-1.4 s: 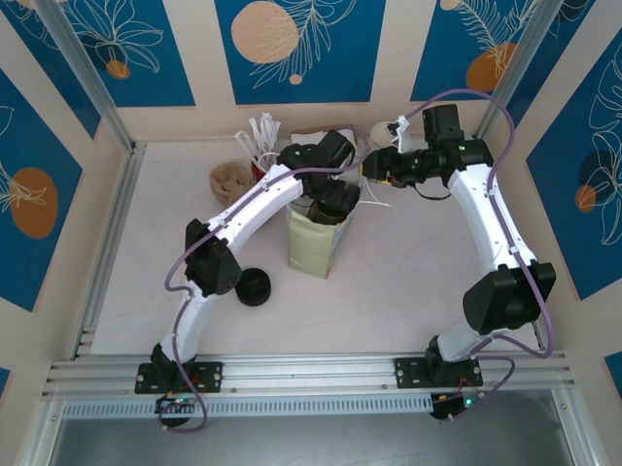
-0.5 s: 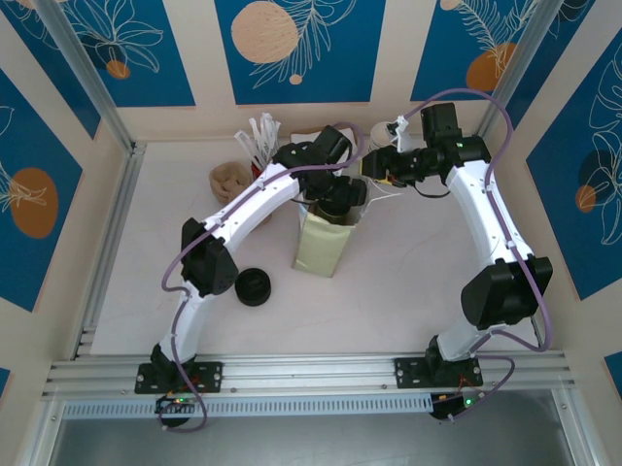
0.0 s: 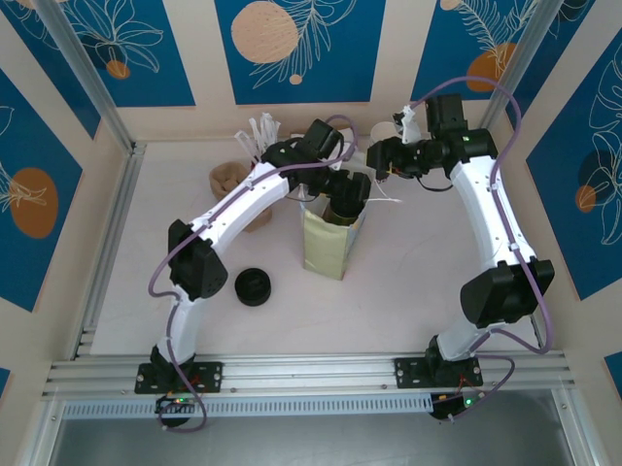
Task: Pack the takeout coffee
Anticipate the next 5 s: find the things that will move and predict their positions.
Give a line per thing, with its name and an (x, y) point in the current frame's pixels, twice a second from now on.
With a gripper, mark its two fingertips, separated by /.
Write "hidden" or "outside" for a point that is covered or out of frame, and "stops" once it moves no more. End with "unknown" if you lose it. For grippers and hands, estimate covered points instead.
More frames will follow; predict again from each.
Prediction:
green paper bag: (333, 215) (333, 214) (332, 212) (331, 212) (331, 214) (326, 225) (325, 231) stops
coffee cup with black lid: (342, 210) (341, 209) (340, 208) (339, 208) (335, 211) (327, 221) (325, 227) stops
robot's left gripper: (334, 191)/(364, 193) (334, 183)/(363, 184) (334, 174)/(362, 178) (278, 117)/(307, 109) (253, 119)/(284, 112) (253, 125)/(284, 118) (251, 131)/(282, 123) (238, 138)/(272, 128) (204, 150)/(241, 140) (191, 165)/(229, 156) (205, 186)/(241, 178)
robot's right gripper: (366, 162)/(380, 166) (374, 165)/(388, 171) (367, 170)/(382, 177) (359, 176)/(374, 181) (356, 179)/(359, 180) (339, 191)/(342, 191) (334, 193)/(345, 195) (350, 140)/(365, 147) (345, 128)/(359, 134) (351, 144)/(366, 149) (372, 179)/(387, 184)

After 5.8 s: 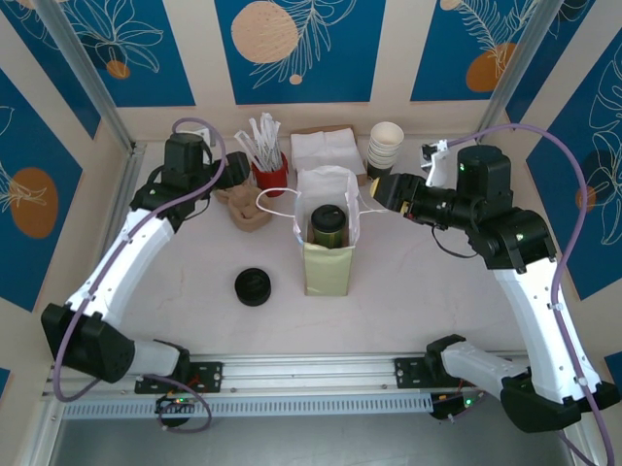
paper-wrapped straw: (255, 158) (255, 158) (255, 158) (257, 158) (259, 157) (257, 157) (248, 150) (238, 133) (263, 147) (304, 194) (313, 223)
robot's left gripper: (213, 168)/(241, 161) (221, 152)/(235, 147) (228, 145)/(238, 141) (231, 142)/(239, 139) (235, 138)/(243, 135) (240, 140)/(242, 139) (225, 113)/(226, 112) (205, 91)/(207, 91) (234, 95)/(237, 95) (296, 157)/(298, 158) (313, 183)/(315, 185)
robot's right gripper: (372, 188)/(386, 195) (366, 183)/(381, 188) (364, 179)/(379, 183) (368, 176)/(383, 181) (371, 174)/(386, 179) (372, 174)/(387, 179) (373, 174)/(388, 179) (376, 174)/(391, 179) (377, 177)/(392, 181) stops

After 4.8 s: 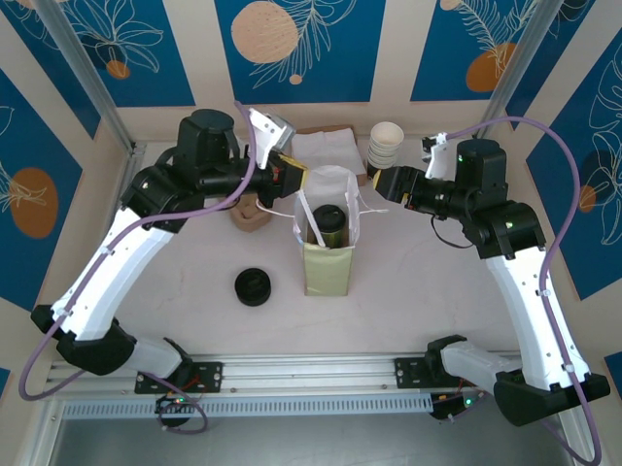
green paper bag: (327, 230) (327, 230) (327, 230) (327, 230) (327, 230) (325, 230) (320, 230) (312, 229) (300, 231) stops
coffee cup with black lid: (328, 227) (328, 227) (328, 227) (328, 227) (328, 227) (328, 227) (326, 228) (317, 227) (305, 228) stops
robot's left gripper: (306, 172)/(308, 174) (317, 198)/(319, 201) (311, 197)/(319, 205) (292, 191)/(307, 197) (284, 199)/(301, 203) (287, 203)/(296, 205) (284, 201)/(289, 201) (274, 203)/(276, 204) (258, 205)/(261, 205) (255, 204)/(264, 205) (252, 195)/(269, 197)
robot's right gripper: (376, 179)/(391, 184) (376, 179)/(391, 184) (369, 171)/(384, 176) (366, 160)/(382, 166) (364, 162)/(380, 167) (363, 162)/(379, 168) (361, 163)/(377, 169) (352, 160)/(367, 165) (337, 153)/(353, 157) (327, 147)/(344, 148) (320, 149)/(336, 148)

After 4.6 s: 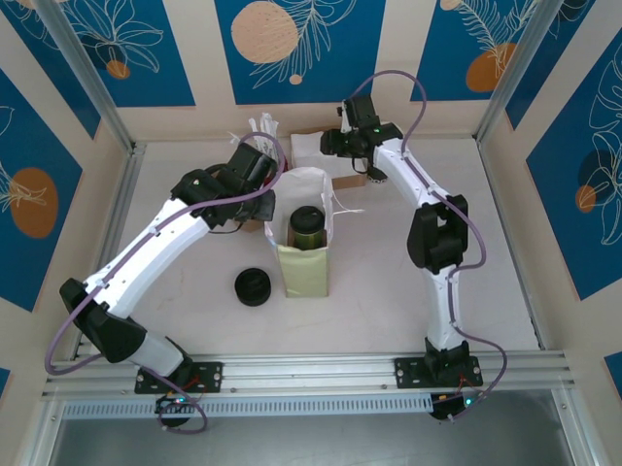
white paper napkin: (327, 152) (327, 152) (327, 152) (327, 152) (326, 153) (326, 154) (325, 149) (325, 115) (318, 97) (310, 116) (302, 157)
robot's left gripper: (255, 202)/(265, 203) (251, 192)/(269, 195) (254, 181)/(273, 183) (255, 180)/(274, 183) (255, 182)/(274, 184) (255, 182)/(274, 184) (257, 182)/(276, 185) (255, 183)/(274, 186) (236, 186)/(257, 188) (220, 200)/(243, 203) (214, 206)/(237, 209)
robot's right gripper: (325, 145)/(342, 146) (318, 150)/(335, 149) (316, 156)/(334, 153) (317, 161)/(337, 156) (320, 161)/(334, 158) (322, 161)/(329, 160) (324, 152)/(328, 152) (329, 115)/(332, 115) (329, 91)/(330, 90) (327, 131)/(327, 131) (302, 193)/(303, 193)

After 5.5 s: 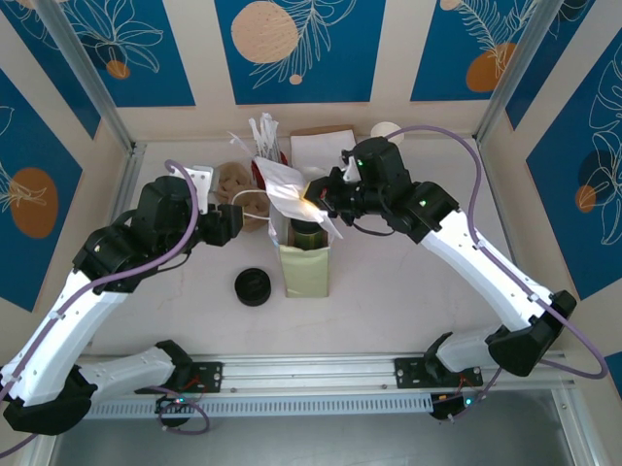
white paper napkin: (294, 197) (293, 206) (296, 210) (302, 217) (303, 221) stops
robot's left gripper: (214, 207)/(237, 210) (215, 209)/(238, 212) (213, 208)/(237, 212) (210, 208)/(234, 212) (207, 208)/(232, 212) (205, 208)/(230, 212) (199, 207)/(225, 211) (174, 204)/(219, 211) (152, 234)/(192, 230) (153, 250)/(189, 243) (168, 231)/(203, 229)
robot's right gripper: (304, 196)/(304, 197) (303, 210)/(304, 210) (300, 216)/(301, 216) (303, 221)/(304, 221) (289, 214)/(303, 213) (281, 204)/(297, 202) (285, 197)/(301, 195) (372, 185)/(400, 185) (417, 216)/(452, 226) (408, 228)/(441, 233) (394, 221)/(425, 221)

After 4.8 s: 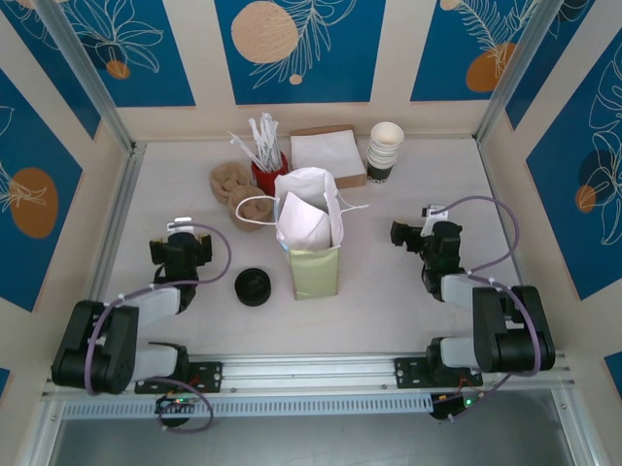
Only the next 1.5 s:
robot's left gripper: (162, 241)/(197, 237) (177, 222)/(212, 223) (185, 226)/(219, 228) (186, 226)/(219, 228)
robot's right gripper: (400, 222)/(433, 224) (392, 218)/(422, 217) stops

